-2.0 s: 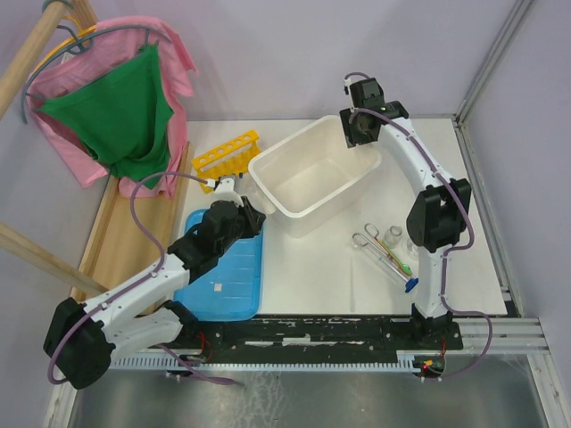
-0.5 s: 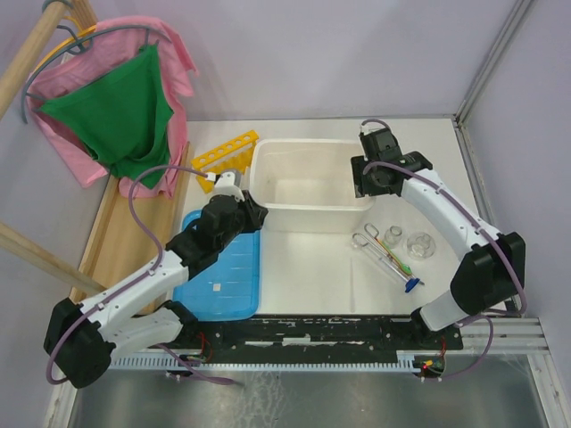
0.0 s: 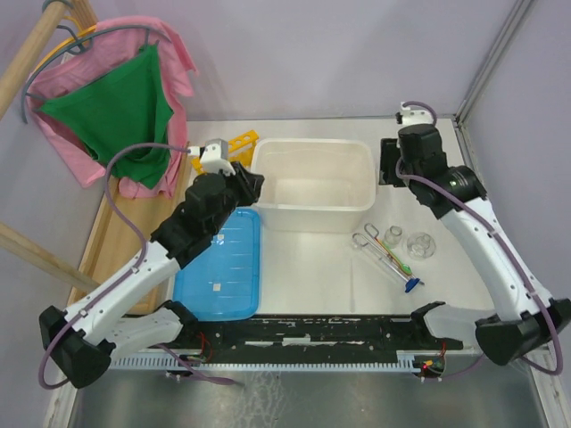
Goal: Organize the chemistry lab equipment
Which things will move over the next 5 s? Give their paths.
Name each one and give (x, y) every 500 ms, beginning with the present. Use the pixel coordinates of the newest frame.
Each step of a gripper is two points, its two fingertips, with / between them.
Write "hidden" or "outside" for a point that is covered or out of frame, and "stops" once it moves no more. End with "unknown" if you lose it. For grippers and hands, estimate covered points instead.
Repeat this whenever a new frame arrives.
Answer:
small glass beaker: (393, 236) (393, 236) (393, 236) (393, 236) (393, 236) (393, 236) (393, 236) (396, 236) (412, 181) (382, 158) (343, 163)
robot's left gripper: (255, 177)/(262, 176) (273, 112)/(278, 110) (254, 146)/(259, 144) (250, 162)/(255, 160) (250, 160)/(255, 158) (248, 156)/(253, 154) (247, 155)/(252, 153) (244, 152)/(249, 149) stops
robot's right gripper: (384, 170)/(404, 169) (396, 189)/(411, 191) (401, 240)/(417, 244) (390, 228)/(399, 229) (403, 225)/(411, 228) (403, 230)/(411, 232) (400, 232)/(407, 234) (401, 233)/(401, 233) (419, 176)/(419, 176) (387, 152)/(387, 152) (349, 161)/(349, 161)

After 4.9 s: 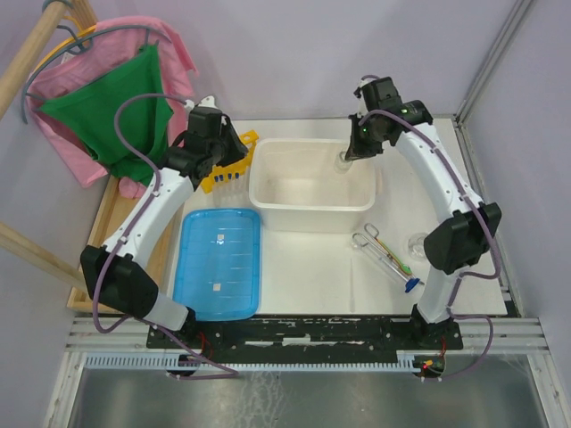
small glass beaker: (344, 161) (343, 176) (343, 179) (343, 183) (346, 184) stops
robot's right gripper: (351, 157)/(351, 157) (347, 172)/(347, 172) (347, 178)/(347, 178) (346, 178)/(348, 178) (345, 178)/(352, 178) (345, 168)/(351, 168) (401, 157)/(409, 158) (426, 241)/(433, 244) (424, 239)/(436, 244) (420, 236)/(430, 240) (422, 235)/(427, 238)

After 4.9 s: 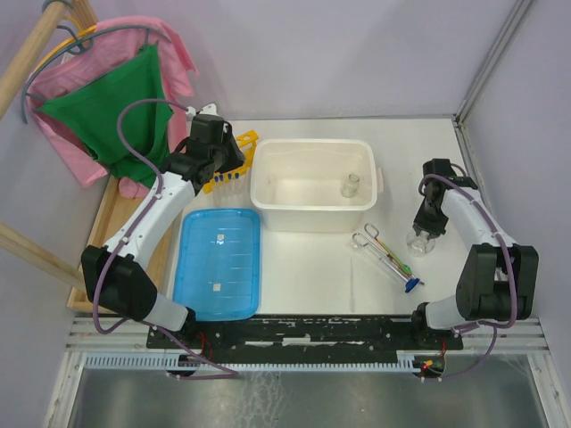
round glass flask: (420, 241) (419, 214) (372, 135) (330, 151) (316, 170) (315, 179) (316, 185) (319, 189) stops
robot's left gripper: (237, 159)/(243, 157) (237, 159)/(243, 157) (237, 159)/(243, 157) (237, 160)/(243, 157) (236, 159)/(242, 157) (233, 159)/(239, 156) (232, 163)/(238, 161) (232, 164)/(238, 161) (234, 164)/(241, 161) (252, 140)/(259, 138) (282, 145)/(289, 144)
robot's right gripper: (422, 236)/(427, 238) (428, 208)/(433, 210) (381, 124)/(387, 124) (327, 148)/(332, 147) (316, 165)/(321, 164) (315, 173)/(320, 171) (316, 179)/(321, 178) (316, 179)/(323, 177) (325, 155)/(337, 153) (406, 191)/(420, 193) (385, 260)/(396, 261)

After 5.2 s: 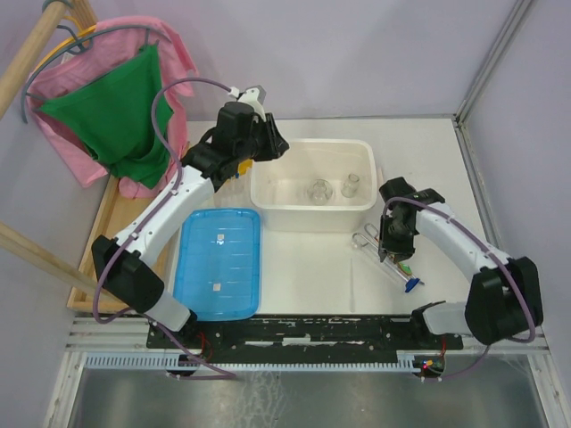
graduated cylinder with blue base: (390, 266) (390, 266) (390, 266) (392, 274) (394, 286) (394, 285) (393, 260) (382, 225) (355, 188) (341, 181) (331, 179)
thin test tube brush: (374, 260) (374, 260) (374, 260) (373, 263) (357, 272) (347, 282) (350, 289) stops
robot's left gripper: (281, 147)/(288, 146) (270, 156)/(277, 155) (265, 156)/(272, 156) (265, 156)/(272, 156) (265, 157)/(272, 156) (270, 157)/(277, 156) (277, 156)/(284, 156) (287, 147)/(295, 147) (299, 125)/(310, 125) (313, 131)/(326, 130) (314, 132)/(328, 131)
robot's right gripper: (382, 260)/(393, 262) (383, 255)/(395, 255) (378, 253)/(390, 253) (377, 263)/(389, 264) (384, 274)/(395, 277) (392, 273)/(397, 274) (394, 240)/(400, 241) (379, 202)/(384, 202) (350, 160)/(355, 159) (326, 150)/(331, 148) (319, 150)/(323, 148)

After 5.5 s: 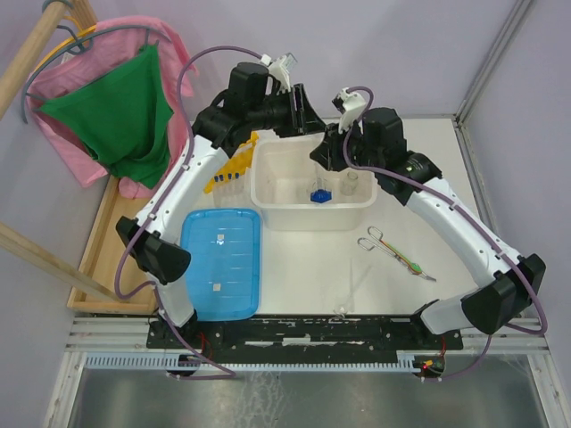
graduated cylinder with blue base: (319, 177) (319, 179) (319, 182) (313, 176) (292, 165) (279, 168) (284, 167) (286, 169) (287, 175) stops
robot's left gripper: (316, 130)/(327, 129) (310, 143)/(320, 142) (310, 145)/(316, 144) (305, 140)/(311, 139) (283, 135)/(290, 135) (271, 141)/(278, 141) (279, 139)/(285, 139) (282, 146)/(288, 147) (285, 153)/(291, 154) (283, 154)/(292, 154) (278, 146)/(291, 147)
robot's right gripper: (312, 154)/(316, 152) (308, 161)/(312, 159) (308, 162)/(312, 160) (306, 160)/(313, 157) (313, 163)/(323, 158) (323, 175)/(333, 172) (323, 177)/(333, 173) stops

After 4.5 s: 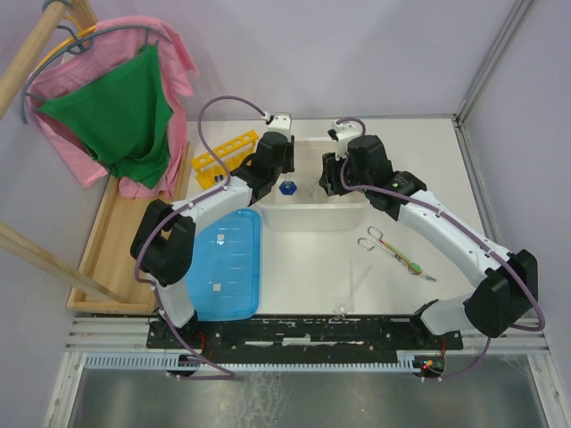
colored plastic spatula spoons: (402, 257) (402, 257) (402, 257) (402, 257) (402, 257) (403, 257) (405, 251) (408, 228) (407, 219) stops
robot's left gripper: (283, 154)/(291, 154) (279, 147)/(292, 148) (253, 94)/(272, 91) (245, 101)/(262, 97) (254, 124)/(270, 121) (256, 125)/(271, 123) (257, 127)/(273, 124) (258, 128)/(273, 126) (261, 130)/(276, 128) (263, 135)/(277, 133) (263, 137)/(277, 135)
robot's right gripper: (321, 181)/(331, 178) (322, 181)/(332, 178) (422, 159)/(435, 164) (397, 232)/(407, 237) (390, 246)/(400, 252) (394, 255)/(403, 263) (401, 250)/(409, 258) (405, 224)/(414, 230) (403, 195)/(414, 201) (398, 208)/(409, 218) (400, 214)/(409, 226)

